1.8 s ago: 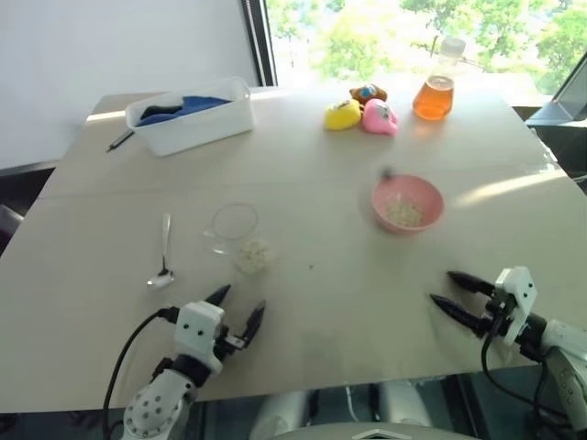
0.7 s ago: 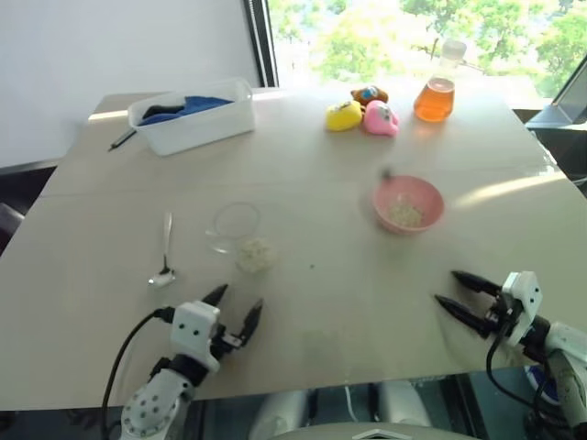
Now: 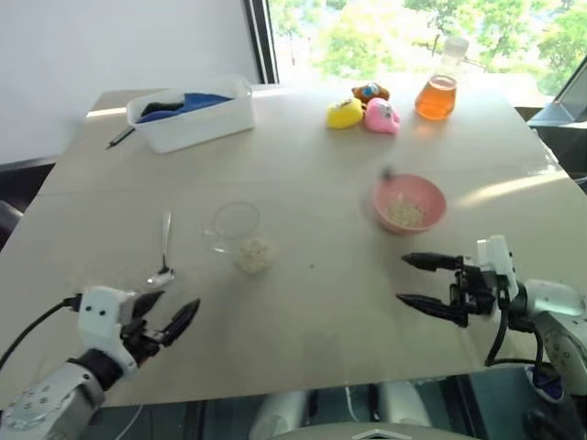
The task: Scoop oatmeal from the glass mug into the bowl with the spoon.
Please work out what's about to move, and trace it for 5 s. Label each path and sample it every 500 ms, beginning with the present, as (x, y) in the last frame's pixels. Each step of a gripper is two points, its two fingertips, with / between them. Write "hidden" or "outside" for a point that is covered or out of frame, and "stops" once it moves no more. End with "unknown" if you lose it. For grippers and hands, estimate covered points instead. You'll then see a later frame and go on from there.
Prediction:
metal spoon: (164, 253) (164, 253) (161, 253) (158, 253) (151, 250) (143, 165) (256, 96) (299, 93) (313, 105) (313, 111) (313, 110)
glass mug with oatmeal: (240, 238) (240, 238) (240, 238) (240, 238) (240, 238) (240, 238) (223, 243) stops
left gripper: (165, 291)/(200, 299) (109, 254)/(150, 255) (130, 256)/(154, 258) (152, 258)/(158, 261) (151, 256)/(155, 260) (142, 174)/(147, 177) (248, 105)/(252, 110) (288, 102)/(291, 108) (299, 114)/(302, 120) (300, 121)/(303, 127) (294, 119)/(300, 132)
right gripper: (401, 258)/(395, 295) (383, 239)/(382, 283) (380, 237)/(377, 280) (377, 234)/(372, 277) (376, 230)/(371, 273) (375, 192)/(363, 226) (344, 95)/(339, 99) (329, 63)/(325, 58) (323, 53)/(317, 48) (327, 60)/(323, 56) (328, 59)/(326, 55)

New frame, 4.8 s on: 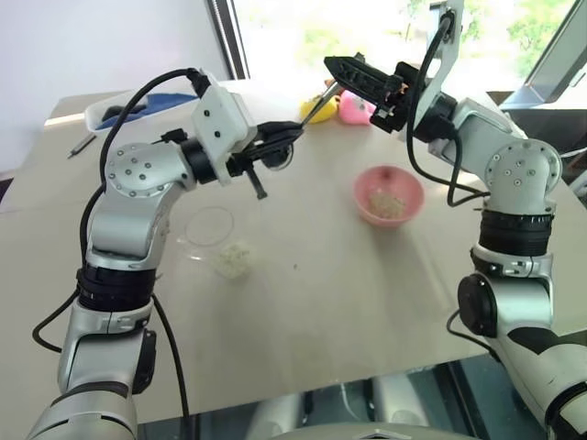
metal spoon: (313, 113) (314, 107) (316, 103) (325, 105) (332, 100) (326, 100) (334, 103) (340, 105) (331, 106) (313, 120) (304, 148)
glass mug with oatmeal: (218, 244) (218, 244) (218, 244) (220, 243) (225, 241) (225, 241) (225, 241) (222, 243) (243, 218) (275, 181) (281, 181)
left gripper: (301, 124)/(304, 130) (283, 113)/(295, 134) (237, 100)/(261, 130) (112, 121)/(152, 133) (125, 251)/(159, 253) (154, 247)/(181, 253) (174, 234)/(195, 244) (188, 227)/(194, 237) (211, 197)/(215, 205) (244, 158)/(249, 165) (252, 155)/(256, 163)
right gripper: (327, 61)/(324, 58) (331, 56)/(329, 52) (337, 52)/(335, 48) (349, 56)/(347, 52) (356, 52)/(354, 48) (349, 47)/(348, 43) (359, 50)/(357, 46) (364, 54)/(362, 50) (355, 54)/(353, 50) (333, 67)/(331, 63) (318, 101)/(315, 97)

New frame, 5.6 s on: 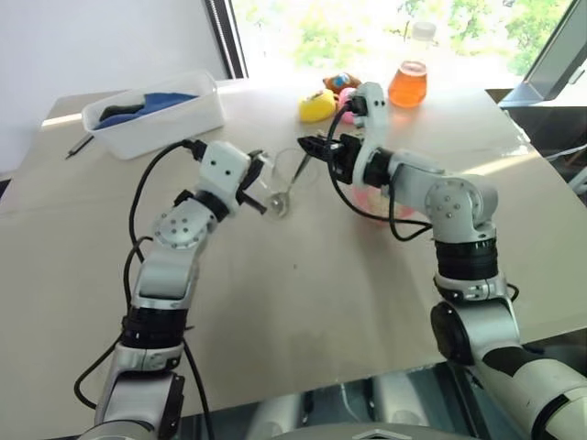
metal spoon: (293, 181) (313, 169) (335, 153) (347, 144) (353, 135) (367, 133) (389, 143) (411, 154) (399, 136) (351, 117) (313, 171)
glass mug with oatmeal: (289, 181) (293, 187) (296, 192) (297, 191) (299, 188) (297, 187) (295, 187) (293, 186) (293, 187) (295, 188) (297, 190)
left gripper: (260, 151)/(264, 160) (264, 157)/(268, 166) (268, 163)/(272, 170) (270, 164)/(275, 170) (272, 161)/(276, 168) (270, 161)/(275, 167) (267, 160)/(272, 167) (264, 160)/(269, 166) (265, 161)/(270, 167) (268, 164)/(273, 170) (269, 168)/(274, 174)
right gripper: (300, 141)/(297, 138) (330, 128)/(327, 125) (361, 112)/(360, 109) (378, 106)/(376, 102) (389, 99)/(388, 95) (402, 98)/(401, 94) (413, 107)/(412, 103) (424, 116)/(422, 112) (411, 94)/(408, 90) (375, 66)/(373, 62) (332, 113)/(328, 107)

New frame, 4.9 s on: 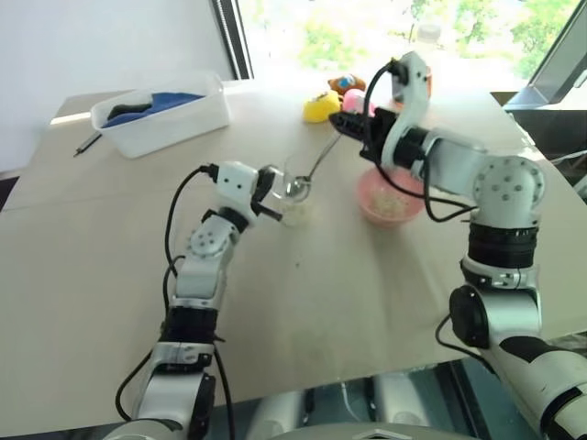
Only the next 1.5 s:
metal spoon: (316, 165) (306, 188) (299, 188) (301, 189)
left gripper: (270, 167)/(275, 173) (264, 171)/(272, 178) (255, 175)/(269, 188) (251, 184)/(270, 195)
right gripper: (332, 119)/(329, 115) (334, 89)/(329, 81) (351, 75)/(346, 68) (359, 83)/(353, 76)

